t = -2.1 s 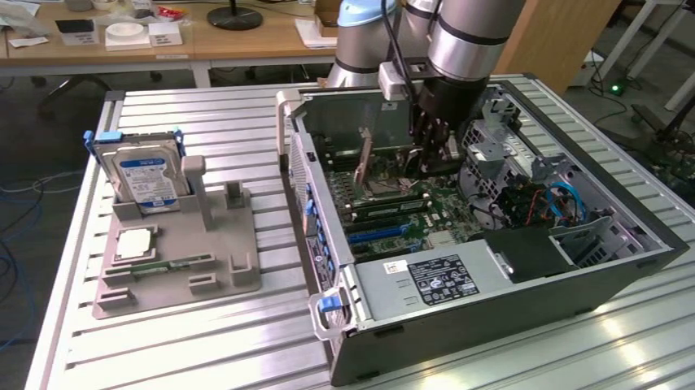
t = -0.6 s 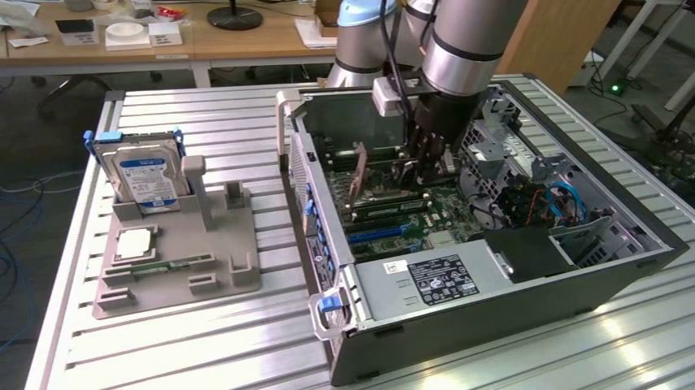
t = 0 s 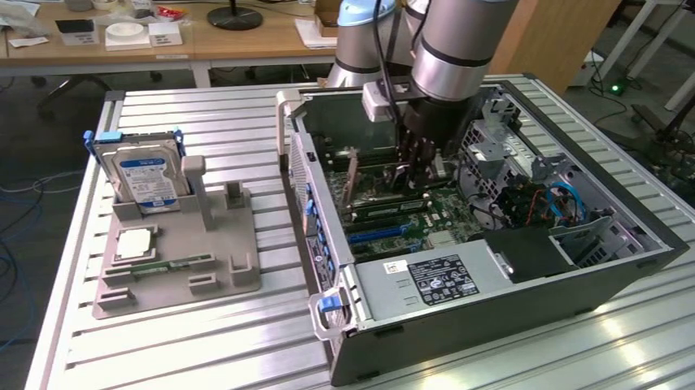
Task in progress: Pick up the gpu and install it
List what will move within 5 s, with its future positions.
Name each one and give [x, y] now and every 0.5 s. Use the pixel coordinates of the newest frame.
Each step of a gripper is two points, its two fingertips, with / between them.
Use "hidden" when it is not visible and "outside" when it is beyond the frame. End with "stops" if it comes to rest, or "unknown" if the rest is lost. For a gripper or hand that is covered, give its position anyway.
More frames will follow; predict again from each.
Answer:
graphics card with metal bracket: [394, 184] [393, 188] [391, 192] [390, 195] [388, 198] [386, 201] [385, 203] [384, 204] [382, 207] stops
gripper: [403, 183]/[407, 193] [403, 188]/[407, 197] [403, 192]/[407, 202] [400, 196]/[404, 206] [399, 200]/[403, 210] [396, 202]/[400, 212] [394, 204]/[398, 214] [393, 206]/[397, 216] [391, 210]/[395, 219] [390, 213]/[393, 223] [390, 215]/[393, 225]

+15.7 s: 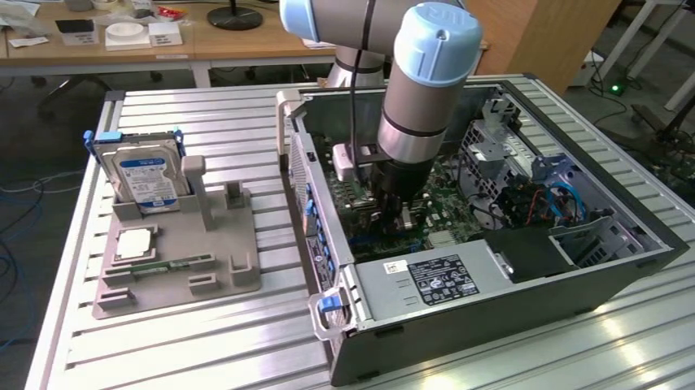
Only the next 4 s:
gripper: [380, 227]/[383, 237] [379, 230]/[382, 240] [379, 230]/[382, 240] [379, 230]/[382, 240] [379, 224]/[384, 237] [382, 215]/[387, 228] [384, 206]/[389, 219] [386, 201]/[391, 214] [388, 206]/[389, 209]

